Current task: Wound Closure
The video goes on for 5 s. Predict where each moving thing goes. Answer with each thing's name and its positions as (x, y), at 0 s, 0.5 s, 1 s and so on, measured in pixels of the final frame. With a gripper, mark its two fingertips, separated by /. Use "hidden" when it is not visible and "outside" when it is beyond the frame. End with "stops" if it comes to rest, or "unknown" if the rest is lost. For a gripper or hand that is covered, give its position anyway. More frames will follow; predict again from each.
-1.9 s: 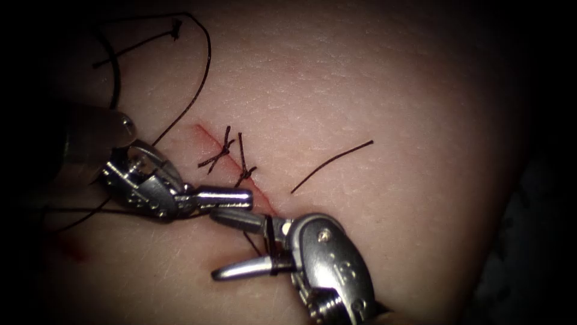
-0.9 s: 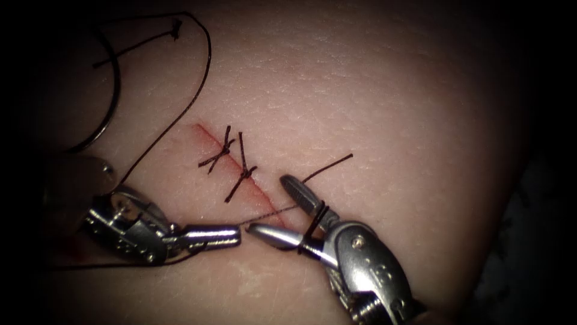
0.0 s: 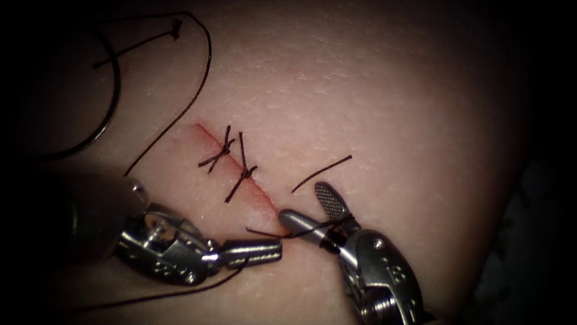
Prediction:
black suture thread: (168, 172) (171, 170) (170, 168) (166, 155) (164, 133) (167, 128) (171, 127) stops
left gripper: (281, 246)/(281, 256) (308, 225)/(308, 237) (298, 221)/(298, 232) (276, 193)/(276, 204) (288, 113)/(287, 124) outside outside outside outside outside outside
right gripper: (319, 184)/(280, 215) (332, 166)/(296, 187) (324, 155)/(306, 165) (275, 169)/(267, 174) (258, 185)/(250, 190) (253, 203)/(244, 207) (251, 220)/(242, 224) (241, 234)/(232, 238) (227, 240)/(217, 244) (226, 241)/(216, 246) (225, 246)/(215, 251)

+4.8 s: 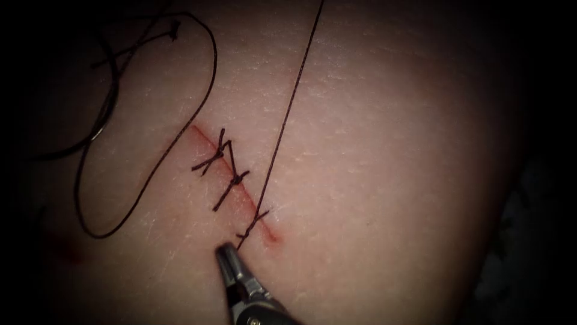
black suture thread: (175, 123) (175, 127) (181, 138) (182, 145) (180, 157) (179, 159) (179, 157) (179, 156) (179, 157) stops
left gripper: outside outside (265, 22)/(265, 25) (212, 127)/(213, 142) (197, 216)/(197, 230) (170, 230)/(170, 243) (185, 193)/(184, 205) (201, 163)/(200, 174) (223, 162)/(222, 173) (222, 165)/(221, 176) (212, 172)/(211, 182)
right gripper: (227, 243)/(217, 247) (217, 255)/(203, 268) (202, 275)/(165, 321) (226, 236)/(186, 286) (236, 183)/(231, 193) (226, 133)/(222, 144) (184, 152)/(183, 163) (190, 175)/(190, 187) (201, 210)/(204, 221) (191, 243)/(207, 272) (191, 246)/(221, 295)

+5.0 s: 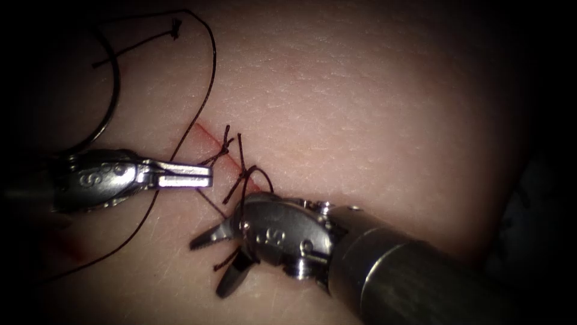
black suture thread: (177, 161) (177, 161) (175, 162) (167, 169) (162, 176) (160, 179) (160, 179) (161, 179) (164, 179) (168, 181) (170, 179)
left gripper: (212, 172)/(211, 182) (212, 177)/(211, 188) (200, 191)/(199, 203) (166, 243)/(165, 254) (141, 305)/(141, 316) outside outside outside outside outside outside
right gripper: (191, 246)/(221, 295) (201, 259)/(211, 275) (211, 258)/(216, 266) (239, 224)/(243, 233) (258, 211)/(262, 221) (268, 191)/(272, 201) (275, 180)/(280, 191) (272, 179)/(275, 190) (275, 165)/(281, 194) (295, 136)/(300, 194) (323, 113)/(319, 171)

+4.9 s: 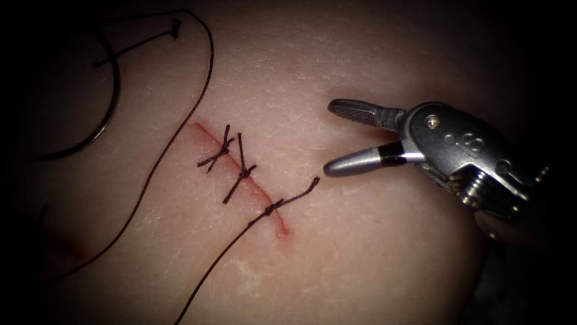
black suture thread: (170, 181) (172, 173) (174, 165) (179, 159) (179, 153) (177, 152) (174, 161) (173, 165) stops
left gripper: outside outside (266, 165)/(266, 186) (351, 150)/(349, 166) (344, 132)/(343, 144) (303, 137)/(301, 148) (248, 188)/(246, 198) (241, 210)/(240, 221) (247, 224)/(246, 236) (240, 212)/(240, 222) (238, 190)/(238, 202)
right gripper: (329, 106)/(325, 170) (299, 143)/(295, 178) (267, 176)/(264, 187) (229, 189)/(225, 200) (203, 204)/(198, 218) (206, 204)/(200, 218) (261, 178)/(253, 188) (270, 171)/(247, 195) (267, 170)/(226, 210) (302, 181)/(255, 225) (238, 190)/(218, 218)

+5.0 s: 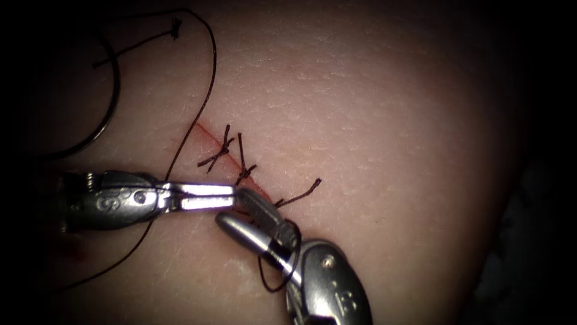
black suture thread: (173, 168) (173, 168) (177, 170) (179, 170) (179, 170) (179, 170) (175, 161) (174, 144) (175, 131) (176, 125) (177, 125)
left gripper: (238, 190)/(238, 202) (239, 204)/(239, 215) (246, 223)/(246, 234) (259, 220)/(259, 231) (262, 218)/(262, 229) (259, 221)/(259, 232) (256, 176)/(256, 187) (262, 114)/(263, 125) outside outside outside
right gripper: (238, 190)/(218, 218) (279, 180)/(240, 220) (298, 182)/(259, 205) (316, 191)/(280, 201) (313, 186)/(281, 190) (297, 175)/(288, 179) (276, 190)/(267, 195) (258, 210)/(249, 215) (248, 224)/(239, 230) (250, 231)/(241, 237) (252, 236)/(243, 241)

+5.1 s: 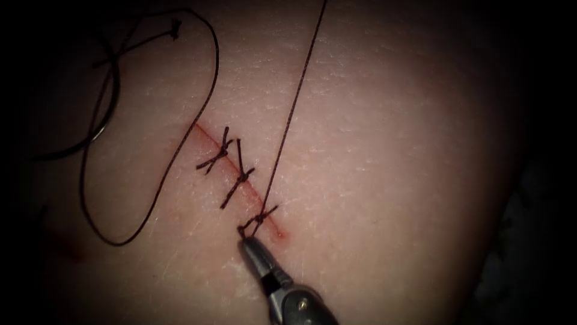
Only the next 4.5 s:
black suture thread: (177, 125) (176, 132) (175, 139) (175, 144) (175, 145) (174, 146) (169, 147) (166, 153) stops
left gripper: outside outside outside (259, 33)/(259, 53) (269, 43)/(269, 64) (267, 58)/(267, 80) (249, 71)/(249, 94) outside (162, 276)/(149, 324) (193, 203)/(189, 302)
right gripper: (252, 237)/(243, 242) (258, 212)/(239, 232) (264, 186)/(235, 221) (268, 164)/(231, 211) (259, 158)/(224, 203) (238, 157)/(210, 195) (249, 167)/(237, 183) (328, 181)/(291, 241) (323, 197)/(288, 255) (335, 198)/(301, 258)

